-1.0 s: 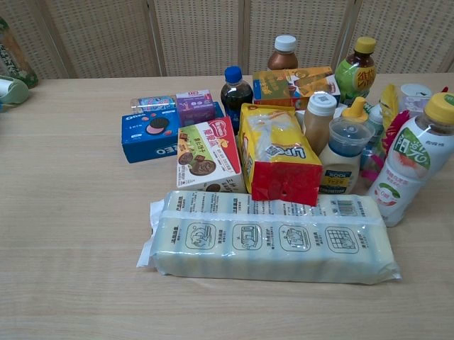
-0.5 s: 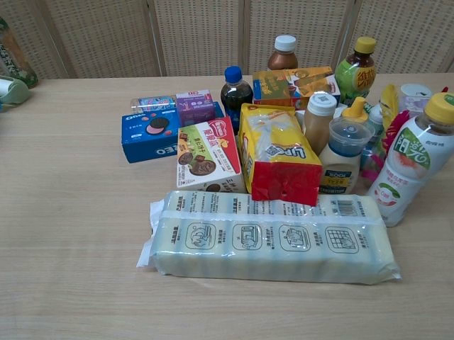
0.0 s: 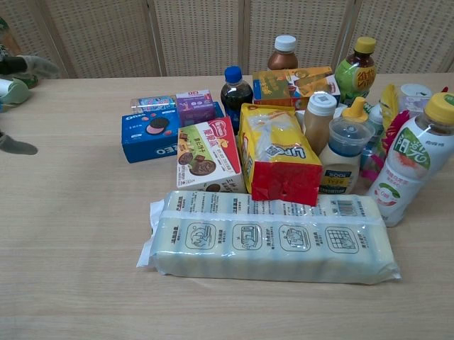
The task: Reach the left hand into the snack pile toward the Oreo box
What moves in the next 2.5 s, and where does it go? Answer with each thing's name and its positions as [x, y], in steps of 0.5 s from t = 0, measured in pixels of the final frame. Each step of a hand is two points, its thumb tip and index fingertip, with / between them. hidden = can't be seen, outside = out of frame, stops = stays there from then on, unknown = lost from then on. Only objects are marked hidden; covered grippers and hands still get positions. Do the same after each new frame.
small purple carton: [195, 109] [195, 109] [195, 109] [198, 112] [182, 106] [172, 76]
red and white cookie box: [209, 157] [209, 157] [209, 157] [209, 158] [206, 159] [198, 157]
left robot hand: [36, 150]/[58, 71] [126, 128]/[136, 67] [181, 123]/[185, 72] [216, 125]/[218, 93] [205, 115]/[199, 96] [197, 78]/[184, 54]

